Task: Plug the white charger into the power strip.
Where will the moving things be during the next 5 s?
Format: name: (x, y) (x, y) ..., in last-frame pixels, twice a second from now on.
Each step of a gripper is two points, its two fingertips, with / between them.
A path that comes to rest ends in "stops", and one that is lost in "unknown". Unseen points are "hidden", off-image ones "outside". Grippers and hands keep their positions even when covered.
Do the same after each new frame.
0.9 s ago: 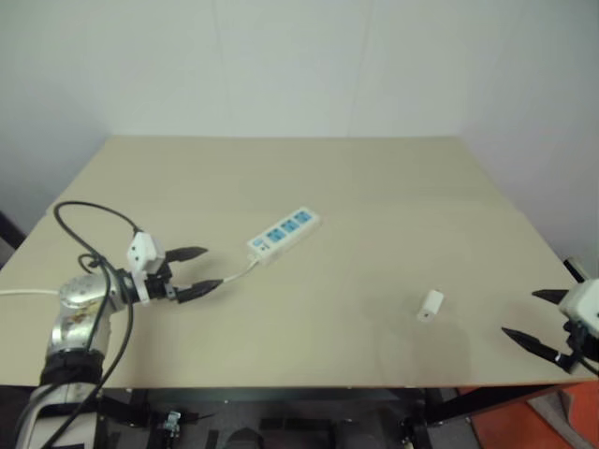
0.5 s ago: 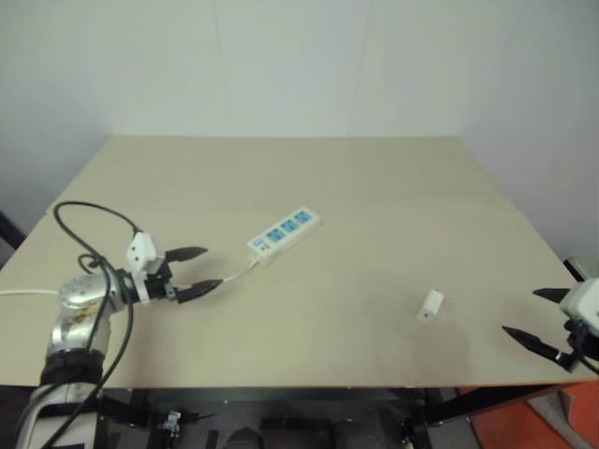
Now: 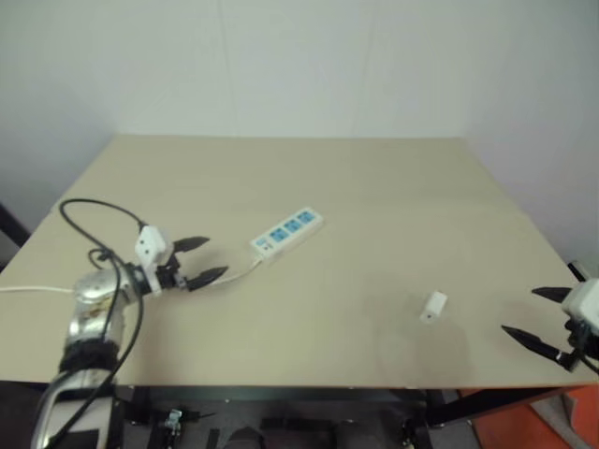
white power strip with blue sockets: (285, 235) (285, 235) (285, 235) (285, 235) (295, 244) (298, 283) (306, 297) stops
white charger: (431, 306) (431, 306) (431, 306) (431, 306) (431, 306) (431, 306) (431, 306) (431, 306) (431, 306) (431, 306) (414, 279)
left gripper: (210, 239)/(228, 268) (260, 230)/(279, 254) (261, 235)/(283, 254) (261, 238)/(282, 256) (267, 244)/(286, 264) (267, 270)/(275, 300) (275, 279)/(279, 313) stops
right gripper: (531, 291)/(501, 326) (504, 255)/(474, 294) (497, 266)/(465, 303) (501, 264)/(467, 299) (501, 265)/(467, 300) (456, 272)/(447, 319) (416, 295)/(446, 333) (413, 307)/(455, 327) (408, 310)/(456, 326) (418, 315)/(440, 321) (397, 280)/(409, 293)

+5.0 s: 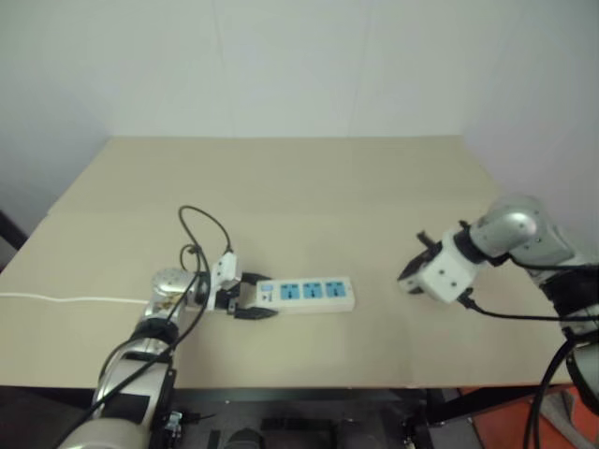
white charger: (414, 279) (347, 244) (312, 244) (300, 265) (292, 271) (294, 272) (294, 273) (292, 277) stops
right gripper: (397, 280)/(409, 293) (336, 230)/(337, 242) (302, 226)/(299, 239) (291, 250)/(288, 263) (283, 255)/(280, 268) (284, 256)/(281, 269) (285, 257)/(283, 270) (283, 261)/(280, 274) (283, 264)/(281, 278) (282, 265)/(279, 279) (285, 263)/(280, 291)

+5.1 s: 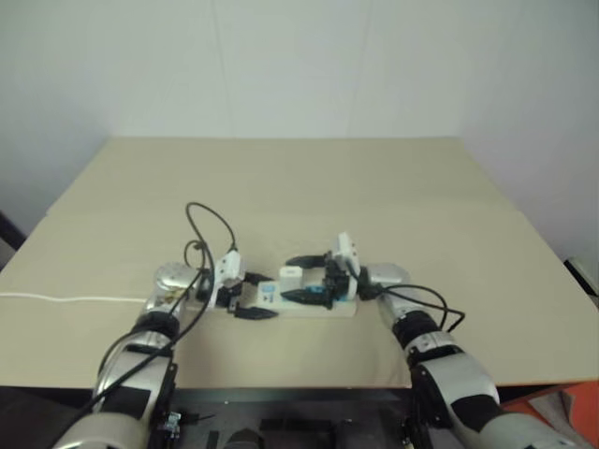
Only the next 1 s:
left gripper: (274, 280)/(279, 314) (242, 278)/(245, 316) (204, 274)/(204, 312)
right gripper: (285, 263)/(280, 295) (337, 265)/(334, 302) (402, 268)/(402, 311)

